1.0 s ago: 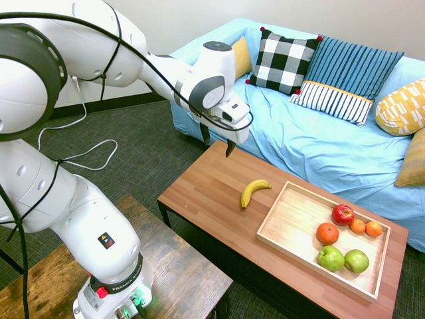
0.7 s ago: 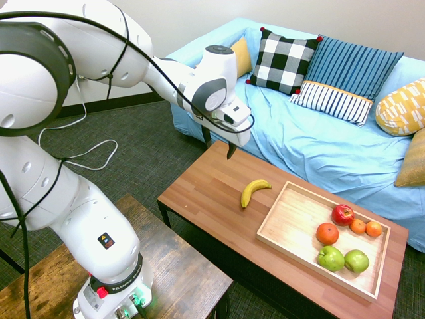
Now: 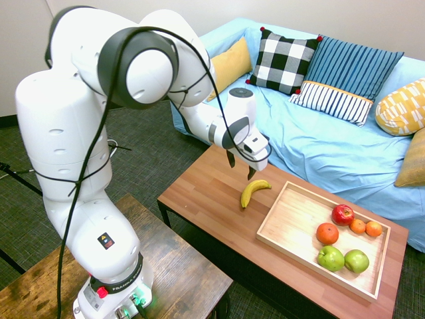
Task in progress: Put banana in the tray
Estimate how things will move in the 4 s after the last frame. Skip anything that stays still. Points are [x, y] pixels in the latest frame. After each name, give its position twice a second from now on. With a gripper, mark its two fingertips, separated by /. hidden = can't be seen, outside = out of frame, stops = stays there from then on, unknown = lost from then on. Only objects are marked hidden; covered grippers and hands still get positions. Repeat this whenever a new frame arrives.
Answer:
yellow banana: [252, 189] [252, 189] [252, 189] [252, 189] [252, 188] [252, 186] [262, 181] [285, 193] [294, 208]
gripper: [248, 175]/[232, 164] [254, 184]/[241, 173] [258, 193]/[245, 181] [260, 192]/[249, 180] [257, 189]/[249, 181] [255, 187]/[252, 183] [263, 178]/[259, 174] [290, 193]/[286, 188] [300, 208]/[297, 204]

